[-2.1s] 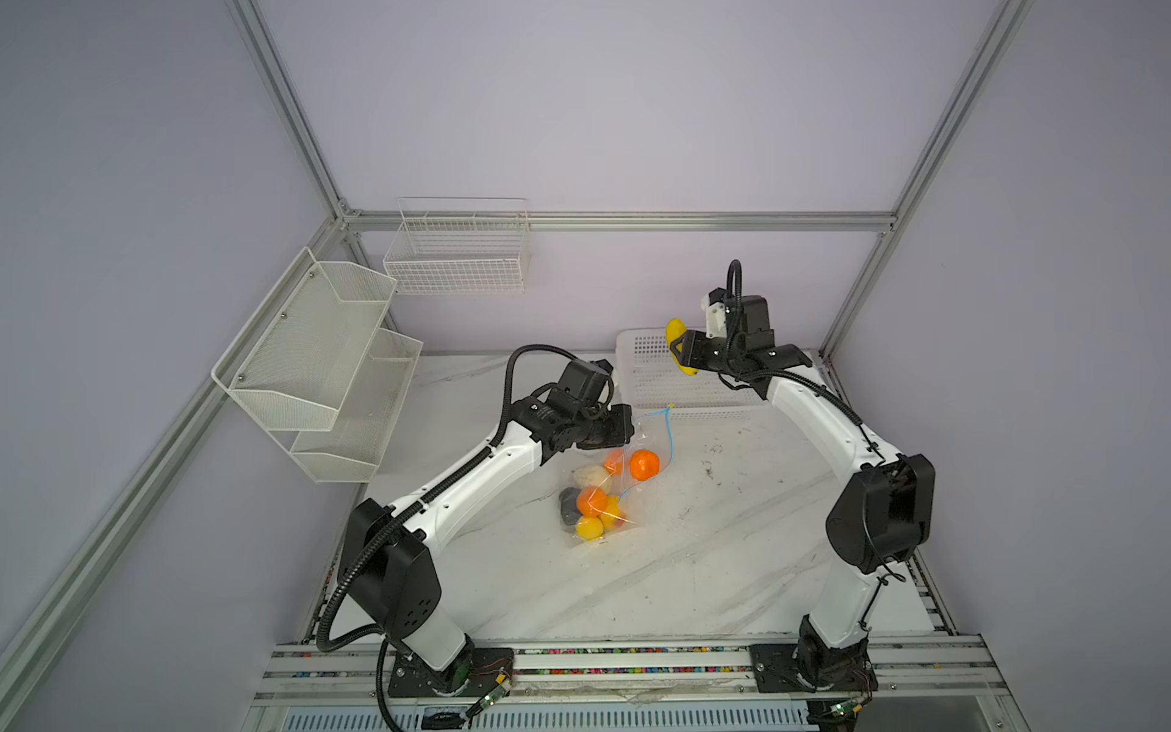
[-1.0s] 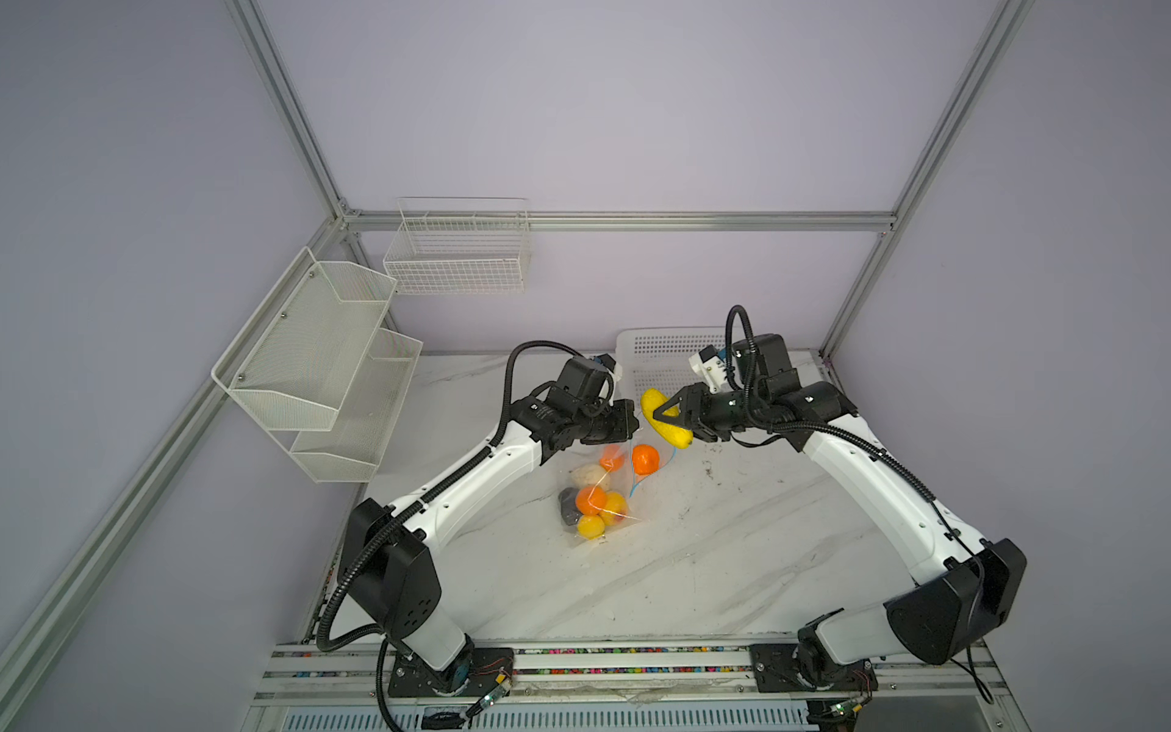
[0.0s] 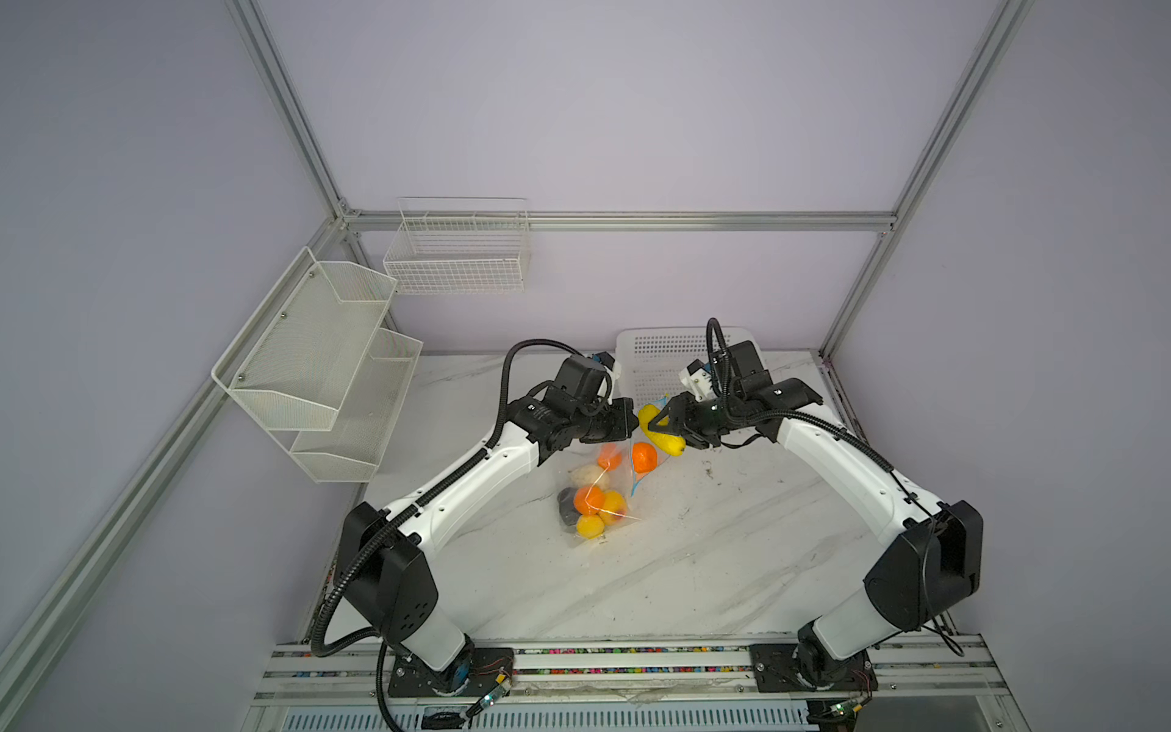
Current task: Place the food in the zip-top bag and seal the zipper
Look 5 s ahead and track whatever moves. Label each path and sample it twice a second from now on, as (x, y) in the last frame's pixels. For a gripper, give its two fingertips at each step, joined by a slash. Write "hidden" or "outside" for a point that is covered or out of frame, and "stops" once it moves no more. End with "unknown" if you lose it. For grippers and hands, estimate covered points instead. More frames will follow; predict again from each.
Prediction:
yellow mango: (661, 430) (653, 431) (639, 447) (633, 459) (633, 461) (630, 460) (627, 460) (629, 455) (631, 453) (625, 461) (621, 462)
clear zip-top bag with blue zipper: (615, 472) (615, 472) (615, 470) (615, 470) (617, 468) (614, 467) (611, 466) (617, 456) (627, 449) (624, 458) (620, 460)
bright orange fruit: (644, 457) (641, 459) (635, 467) (618, 478) (618, 478) (613, 489) (607, 500) (618, 500) (636, 498) (631, 510) (631, 507)
orange tangerine: (589, 500) (588, 499) (584, 498) (584, 500) (584, 500) (581, 500) (578, 501) (592, 497) (613, 499) (605, 512) (603, 512)
yellow lemon: (589, 527) (589, 525) (587, 525) (585, 527) (585, 527) (584, 527) (583, 527) (599, 520) (625, 519) (623, 533) (622, 533)
orange-pink peach: (609, 457) (608, 457) (606, 456) (604, 459) (604, 459) (603, 459) (602, 458) (616, 451) (637, 445) stops
robot's left gripper: (637, 423)/(638, 422) (638, 423)/(638, 423) (635, 418)/(636, 418) (634, 417)/(635, 417) (633, 419)/(634, 418) (631, 421)/(631, 421) (629, 425)/(629, 425) (616, 410)/(617, 410) (615, 403)/(616, 403) stops
robot's right gripper: (649, 427)/(664, 436) (642, 417)/(662, 429) (638, 415)/(659, 427) (641, 402)/(666, 414) (663, 399)/(693, 408) (666, 443)/(678, 447) (657, 440)/(658, 440) (643, 416)/(644, 416) (639, 395)/(640, 396) (633, 405)/(639, 407) (641, 380)/(665, 364)

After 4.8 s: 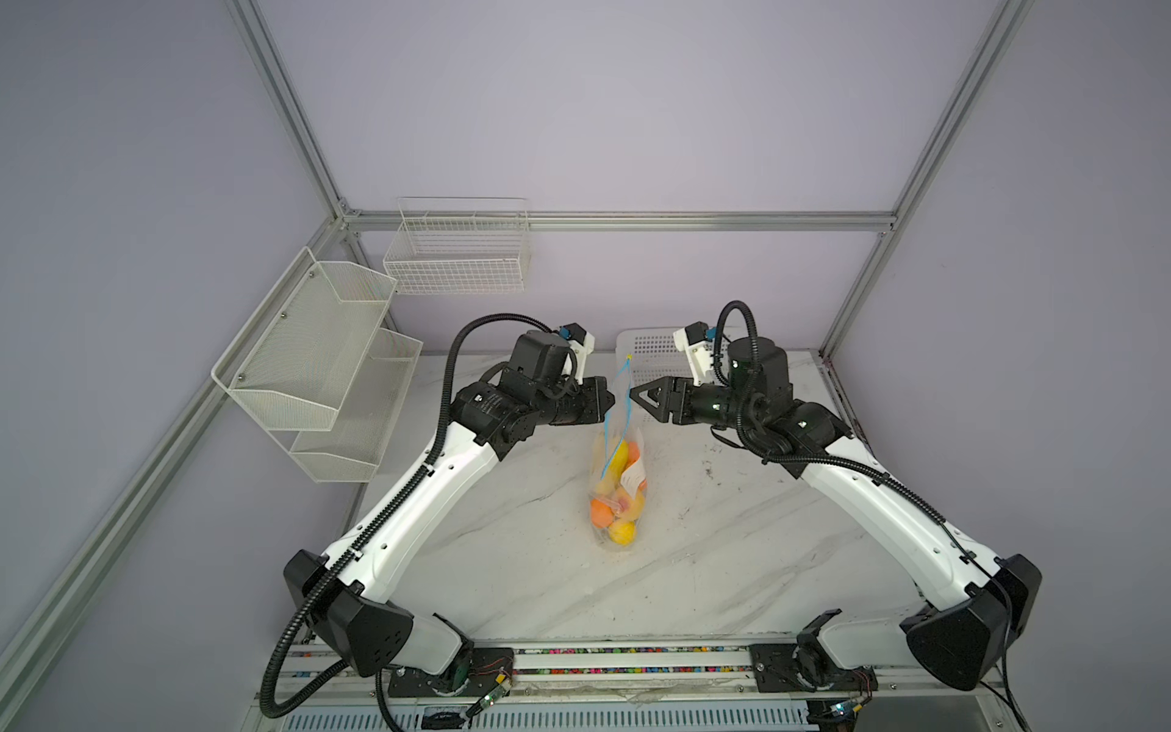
yellow mango: (622, 461) (621, 464) (618, 466) (617, 467) (616, 466) (615, 464) (615, 462) (615, 461) (616, 449) (615, 440) (614, 437)
clear zip-top bag with blue zipper: (620, 459) (620, 461) (621, 461) (622, 461) (621, 461) (618, 460) (618, 459) (617, 458) (615, 446) (612, 437) (610, 432)
bright orange fruit: (631, 507) (631, 507) (632, 507) (633, 507) (632, 507) (631, 506) (631, 505) (631, 503) (630, 486) (629, 473) (628, 466)
orange tangerine: (602, 512) (603, 512) (605, 512) (606, 512) (604, 512) (602, 512) (601, 512) (600, 511) (598, 493) (596, 479) (589, 470)
yellow lemon: (622, 533) (622, 533) (623, 533) (624, 533) (623, 533) (621, 533) (620, 533) (618, 533) (613, 516) (607, 504) (598, 495)
robot's left gripper: (613, 400)/(614, 400) (614, 401)/(614, 401) (617, 404)/(618, 404) (622, 406)/(622, 406) (621, 402)/(621, 401) (616, 400)/(616, 400) (613, 398)/(613, 398) (595, 396)/(619, 395) (582, 405)/(616, 411) (562, 433)/(598, 442) (564, 450)/(566, 450)
robot's right gripper: (632, 392)/(650, 392) (663, 390)/(675, 364) (651, 403)/(654, 370) (645, 388)/(644, 354) (634, 387)/(629, 359) (631, 380)/(629, 368) (630, 376)/(629, 373) (631, 368)/(631, 367) (634, 354)/(634, 353) stops

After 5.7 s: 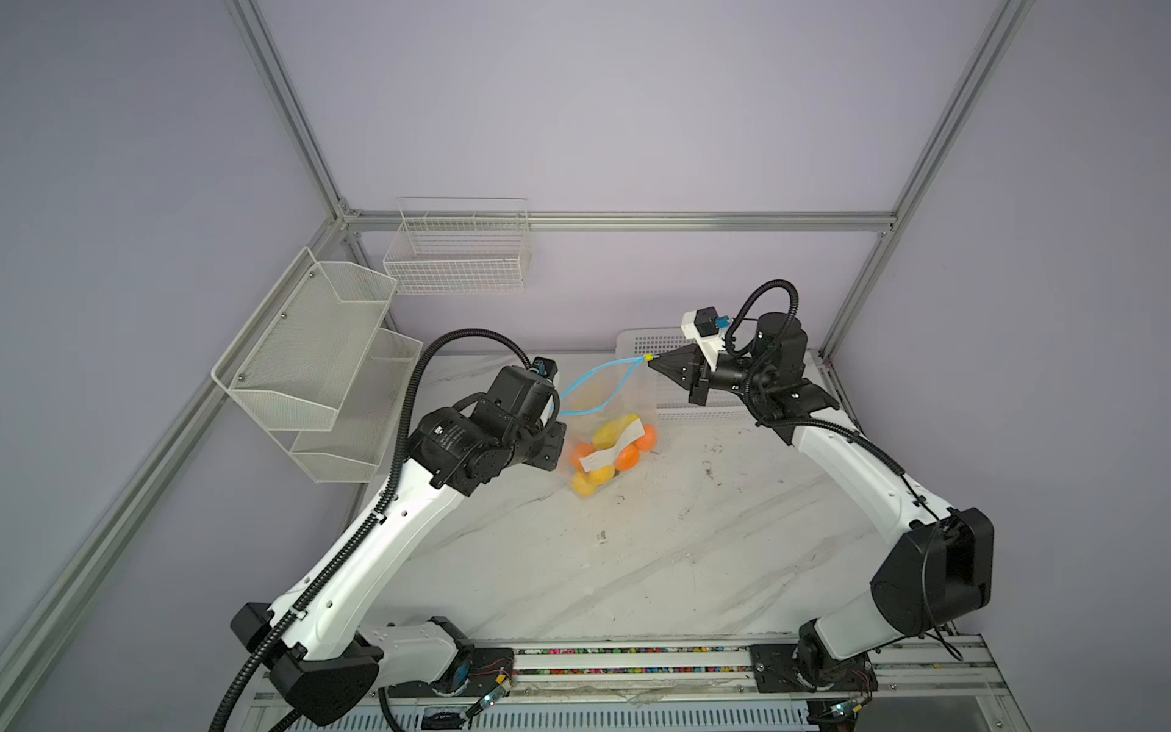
yellow mango: (613, 434) (591, 464) (594, 461) stops
clear zip-top bag with blue zipper: (608, 425) (594, 444) (591, 443) (584, 445) (586, 447) (587, 447) (588, 447) (588, 451) stops
bright orange fruit: (626, 456) (601, 488) stops
orange tangerine: (580, 457) (557, 478) stops
yellow lemon: (585, 483) (553, 505) stops
orange-pink peach: (644, 437) (624, 477) (626, 472) stops
robot's left gripper: (548, 434)/(549, 434) (525, 427)/(546, 433) (562, 396)/(599, 416) (615, 368)/(640, 392) (640, 377)/(652, 391) (645, 379)/(652, 387) (645, 380)/(652, 389) (646, 386)/(652, 392) (645, 388)/(646, 390) stops
robot's right gripper: (649, 363)/(649, 362) (649, 390)/(649, 389) stops

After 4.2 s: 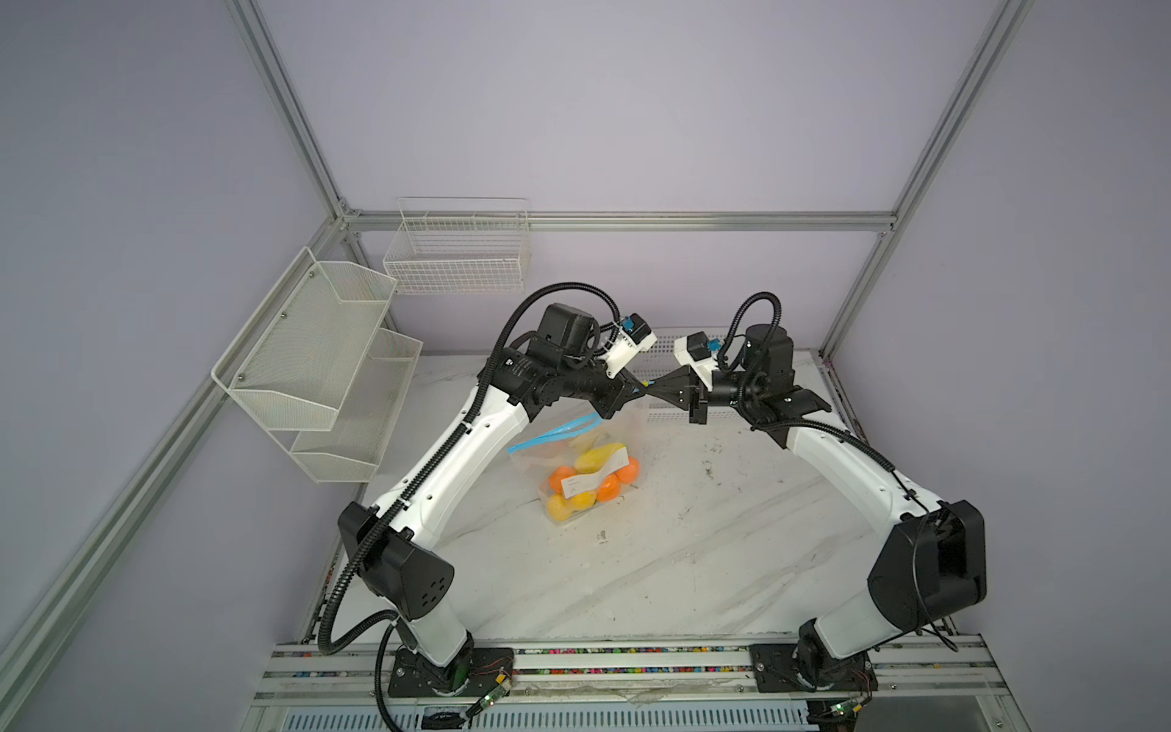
robot's left gripper: (643, 388)/(644, 389) (638, 390)/(639, 391) (632, 390)/(635, 393) (617, 384)/(628, 397) (644, 383)/(654, 396) (645, 378)/(654, 391) (648, 392)/(654, 400) (646, 387)/(652, 396) stops

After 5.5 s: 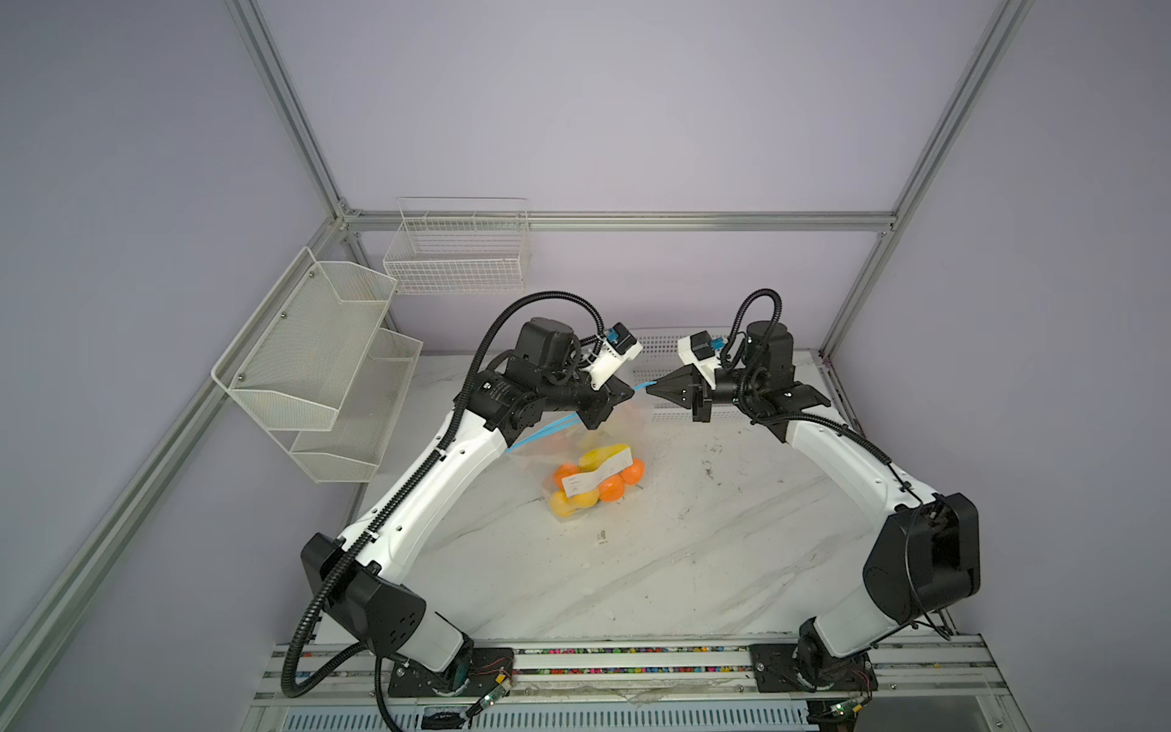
yellow lemon: (562, 505) (563, 512) (564, 518) (567, 523) stops
robot's left gripper: (630, 390)/(631, 392) (616, 397)/(617, 399) (603, 407)/(605, 409) (598, 411)/(599, 413) (592, 416)/(593, 418) (585, 422)/(586, 423) (580, 426)/(581, 427) (573, 432)/(574, 433) (566, 439)/(567, 440) (560, 445)/(561, 446) (556, 450)/(557, 451)

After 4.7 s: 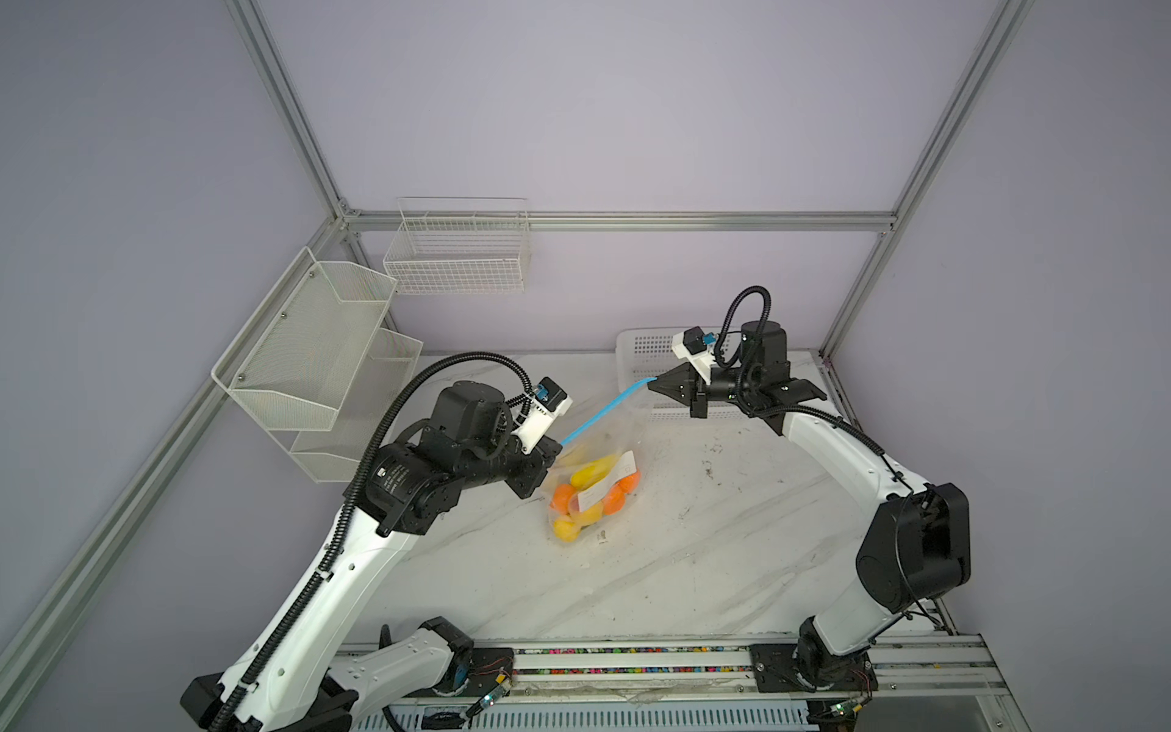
yellow lemon: (565, 529) (567, 529) (567, 529) (567, 529) (567, 526) (567, 525) (567, 525) (567, 525) (568, 525) (584, 522) (591, 532)
orange-pink peach: (628, 481) (628, 481) (628, 483) (628, 483) (629, 482) (629, 481) (628, 481) (628, 481) (627, 478) (622, 456) (628, 466)
robot's left gripper: (557, 447)/(559, 448) (556, 450)/(557, 451) (553, 452)/(554, 453) (553, 454)/(554, 455) (554, 416)/(587, 440) (573, 405)/(605, 419) (587, 402)/(607, 410) (595, 407)/(601, 409) (598, 408)/(599, 408) (594, 400)/(595, 400) (604, 405)/(605, 405)
robot's right gripper: (650, 384)/(651, 383) (650, 385)/(650, 384) (650, 385)/(650, 384) (650, 386)/(650, 385) (654, 383)/(654, 382) (652, 383)/(653, 382) (651, 383)/(651, 382) (651, 383)/(651, 382) (649, 386)/(653, 373) (667, 359)/(682, 351) (709, 348)/(729, 353)

